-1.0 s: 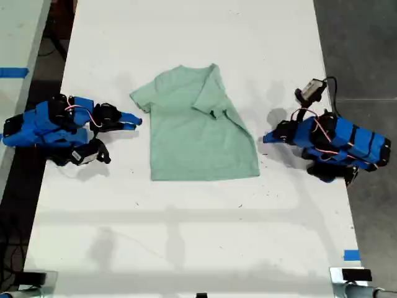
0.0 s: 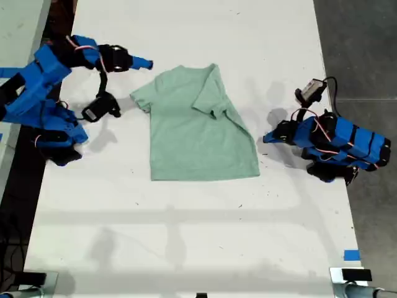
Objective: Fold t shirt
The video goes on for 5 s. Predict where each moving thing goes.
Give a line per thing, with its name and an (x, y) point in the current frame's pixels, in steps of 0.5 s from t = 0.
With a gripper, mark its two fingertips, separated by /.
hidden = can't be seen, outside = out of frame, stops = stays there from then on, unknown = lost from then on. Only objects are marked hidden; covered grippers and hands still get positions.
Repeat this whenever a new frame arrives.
robot's left gripper: (147, 63)/(153, 64) (137, 74)/(143, 73) (140, 91)/(142, 91) (175, 72)/(175, 72) (189, 63)/(189, 63) (127, 80)/(127, 80) (141, 115)/(141, 115) stops

